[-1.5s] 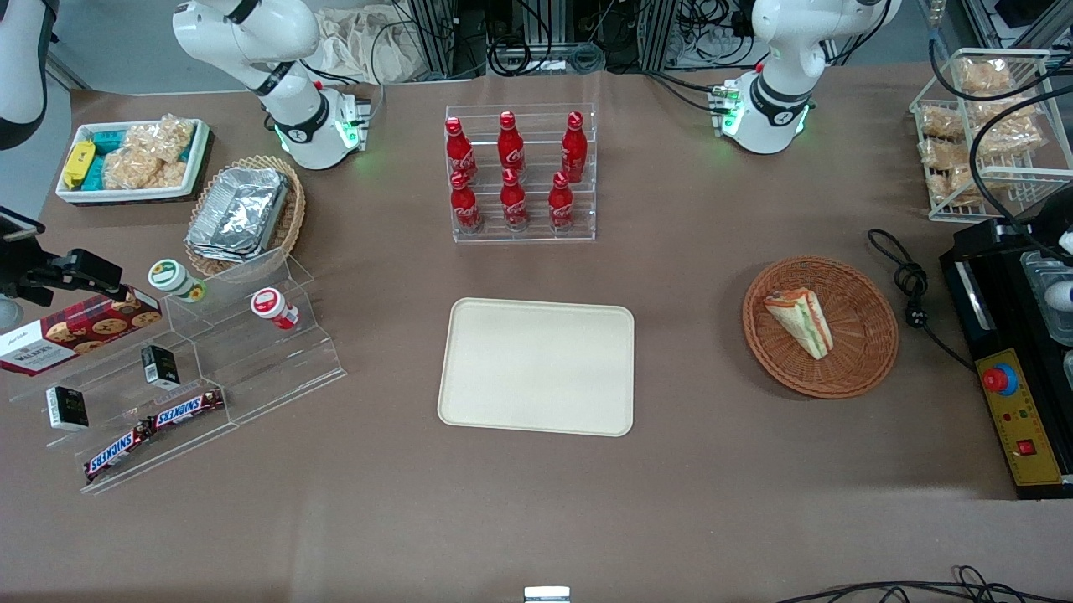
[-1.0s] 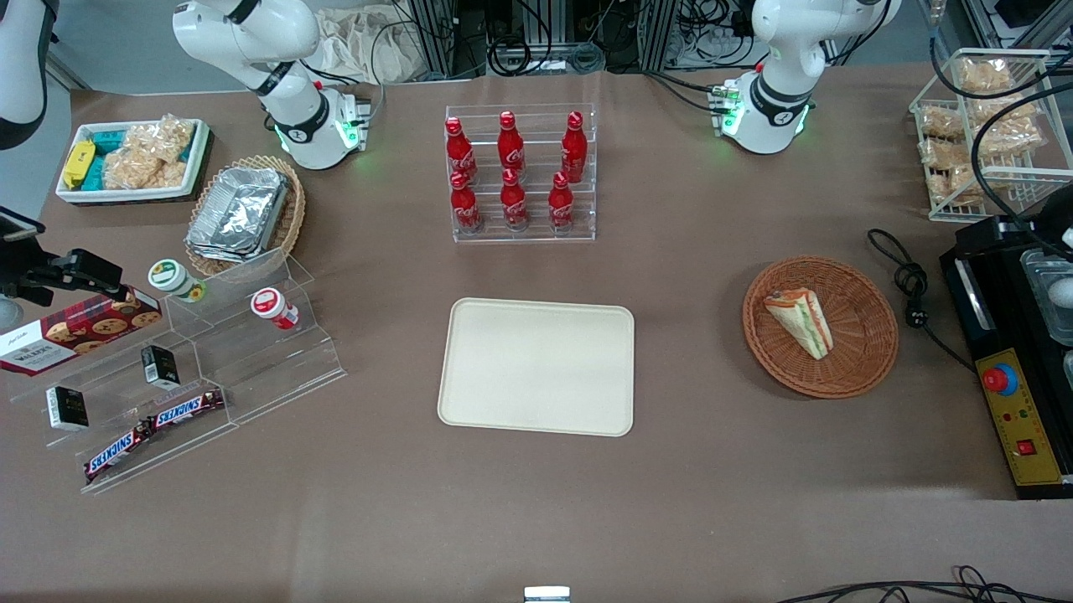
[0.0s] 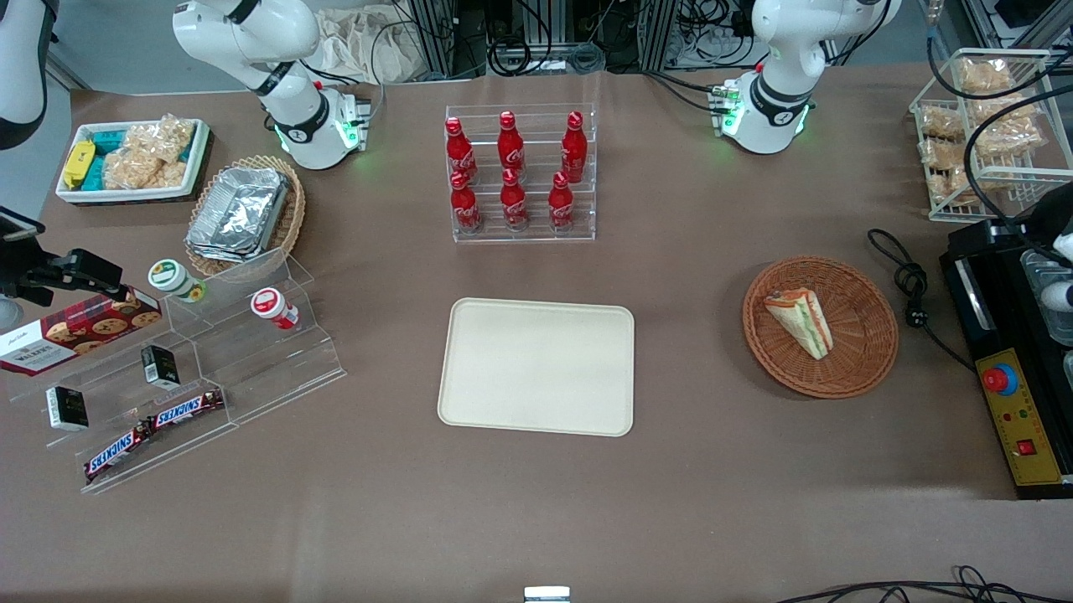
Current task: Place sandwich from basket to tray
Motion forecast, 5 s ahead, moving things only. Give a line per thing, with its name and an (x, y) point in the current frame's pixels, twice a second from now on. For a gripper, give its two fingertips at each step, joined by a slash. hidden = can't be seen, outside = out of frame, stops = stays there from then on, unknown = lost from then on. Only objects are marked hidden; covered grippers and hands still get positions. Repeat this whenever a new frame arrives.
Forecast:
wrapped triangular sandwich: (801, 320) (801, 320) (801, 320) (801, 320) (801, 320) (800, 321) (824, 313) (863, 317) (793, 325) hidden hidden
right gripper: (952, 258)/(952, 236) (901, 285)/(914, 262) (840, 308)/(867, 290) (799, 336)/(825, 313) (783, 337)/(815, 313) (790, 331)/(812, 317) (817, 326)/(837, 313) (853, 321)/(875, 308) (754, 324)/(784, 320) (636, 345)/(663, 347) (602, 358)/(628, 360)

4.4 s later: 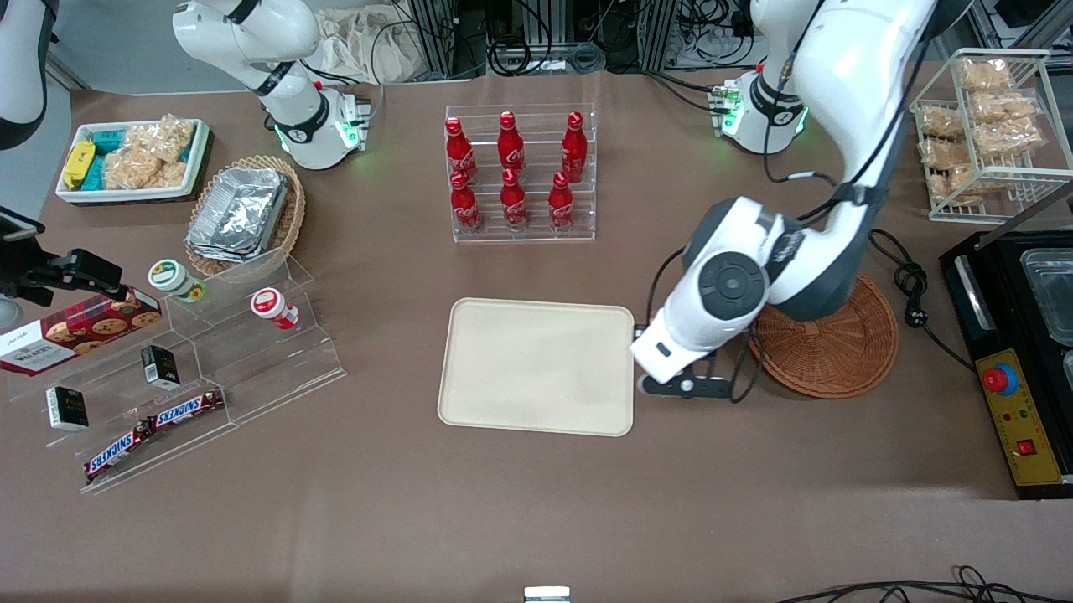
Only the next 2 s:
right gripper: (644, 342)/(671, 343) (610, 355)/(636, 357) (586, 364)/(613, 368) (588, 361)/(623, 366) (604, 343)/(642, 348)

